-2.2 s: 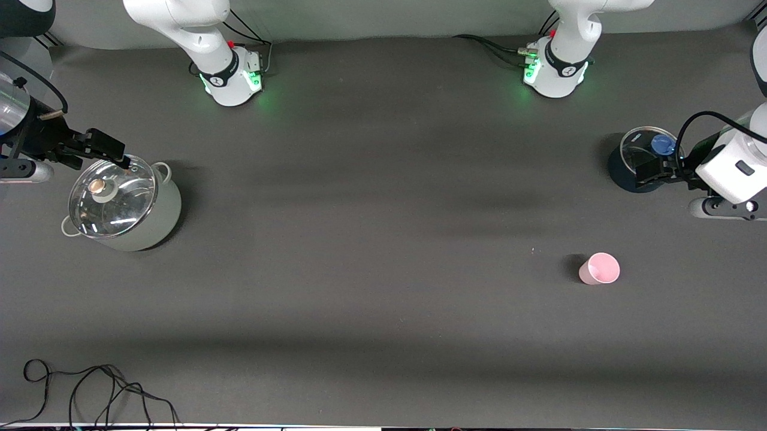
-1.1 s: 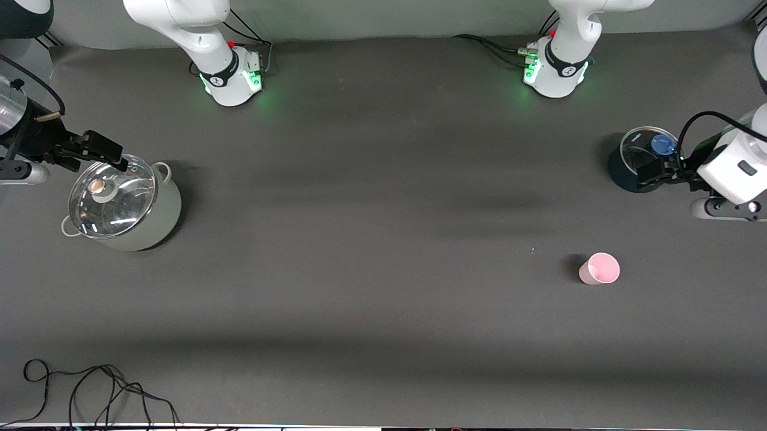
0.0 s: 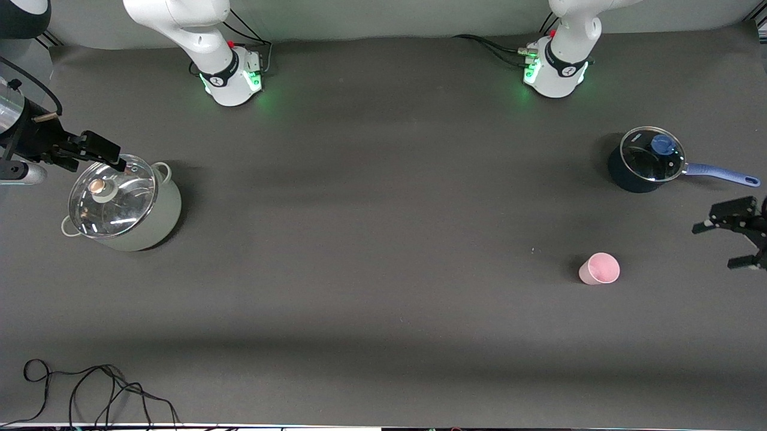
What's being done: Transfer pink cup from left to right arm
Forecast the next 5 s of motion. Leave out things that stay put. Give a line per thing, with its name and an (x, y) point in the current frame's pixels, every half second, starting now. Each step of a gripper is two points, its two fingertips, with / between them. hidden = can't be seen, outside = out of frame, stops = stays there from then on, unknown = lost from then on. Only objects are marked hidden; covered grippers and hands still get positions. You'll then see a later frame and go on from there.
pink cup: (599, 269) (599, 269) (599, 269) (599, 269) (599, 269) (599, 269) (600, 270) (600, 272) (576, 288) (538, 302) (445, 249)
robot's left gripper: (694, 231)/(727, 263) (685, 250)/(704, 285) (659, 245)/(673, 279) (628, 242)/(644, 272) (606, 249)/(621, 279) (589, 258)/(604, 288) (580, 264)/(593, 290) (580, 268)/(591, 289) (579, 290)/(592, 312) (515, 297)/(531, 321) (425, 245)/(442, 270)
robot's right gripper: (79, 167)/(122, 167) (78, 167)/(122, 167) (78, 167)/(121, 167) (77, 167)/(121, 167) (77, 167)/(121, 167) (77, 167)/(121, 167) (77, 167)/(121, 167) (77, 167)/(121, 167) (77, 167)/(121, 167) (78, 166)/(121, 169) (92, 160)/(129, 173)

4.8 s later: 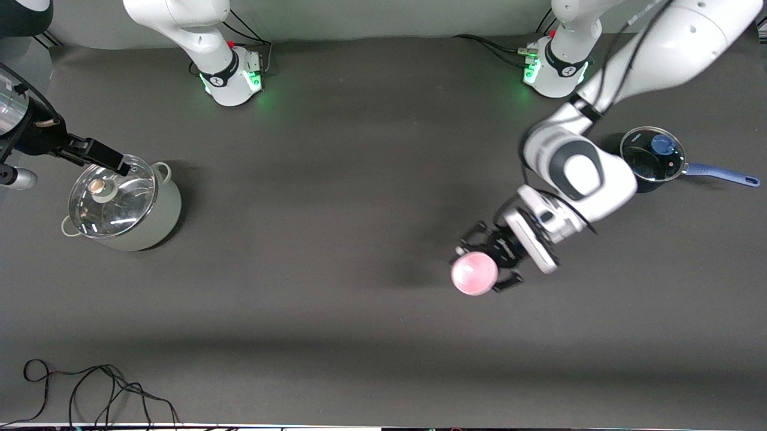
pink cup: (475, 273) (400, 213) (362, 171) (354, 162) (351, 158) (351, 158) (351, 158) (351, 158) (351, 158) (352, 158) (346, 162)
robot's left gripper: (453, 267)/(470, 292) (387, 210)/(403, 235) (349, 169)/(364, 194) (344, 162)/(358, 188) (341, 158)/(355, 183) (340, 158)/(355, 183) (340, 158)/(355, 184) (340, 158)/(356, 184) (341, 158)/(356, 183) (342, 156)/(361, 187) (345, 156)/(368, 192)
robot's right gripper: (86, 162)/(126, 171) (104, 156)/(137, 175) (132, 149)/(155, 178) (176, 150)/(189, 185) (248, 141)/(255, 178) (310, 134)/(326, 169) (331, 130)/(351, 162) (340, 131)/(358, 155) (348, 147)/(350, 149) (346, 148)/(347, 150) (342, 151)/(343, 152)

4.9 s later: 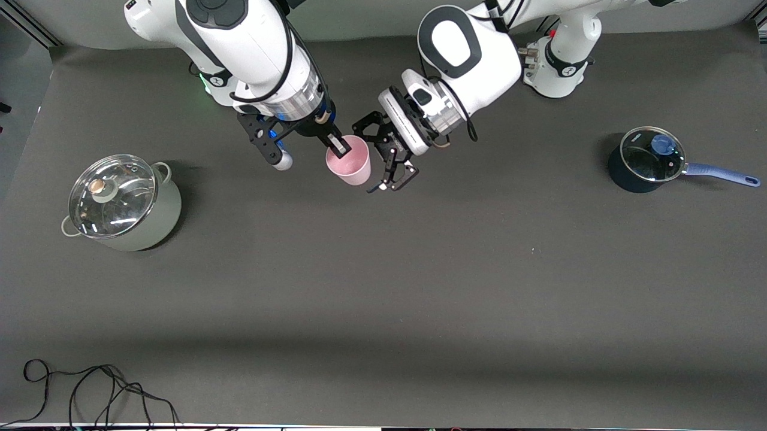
pink cup: (349, 160) (327, 176) (279, 194) (232, 213) (195, 229) (203, 235) (206, 238) stops
robot's left gripper: (344, 155)/(367, 191) (380, 197)/(407, 228) (433, 238)/(460, 268) (452, 239)/(474, 271) (470, 226)/(484, 261) (523, 192)/(538, 221) (586, 177)/(617, 200) (649, 179)/(692, 188) (663, 177)/(712, 181) (663, 179)/(713, 179) (662, 176)/(713, 173)
robot's right gripper: (342, 151)/(343, 152) (319, 167)/(320, 169) (234, 195)/(236, 196) (184, 211)/(185, 212) (184, 226)/(185, 226) (190, 233)/(192, 233) (199, 235)/(200, 236) (197, 236)/(210, 240) (161, 232)/(191, 237) (104, 203)/(142, 208) (39, 176)/(86, 182)

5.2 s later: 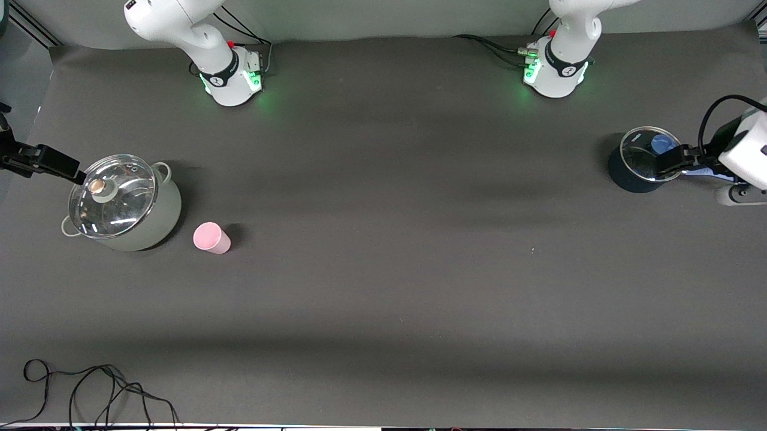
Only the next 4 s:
robot's left gripper: (660, 173)/(711, 170) (646, 172)/(698, 171) (650, 172)/(701, 171) (646, 171)/(697, 172) stops
robot's right gripper: (34, 173)/(82, 180) (38, 169)/(85, 176) (29, 166)/(74, 174) (35, 159)/(80, 165) (47, 162)/(92, 161) (38, 178)/(85, 177) (37, 182)/(87, 180) (43, 189)/(92, 187) (48, 190)/(97, 188)

